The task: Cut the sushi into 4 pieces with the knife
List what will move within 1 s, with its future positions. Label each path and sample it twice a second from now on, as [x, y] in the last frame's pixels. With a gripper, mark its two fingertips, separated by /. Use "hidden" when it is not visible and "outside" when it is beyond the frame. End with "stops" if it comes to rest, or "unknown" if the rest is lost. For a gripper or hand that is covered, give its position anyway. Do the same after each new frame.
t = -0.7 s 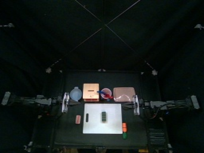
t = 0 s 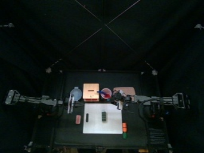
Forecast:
right gripper: [112, 106]/[110, 100] [107, 101]/[108, 94] [108, 100]/[107, 95]

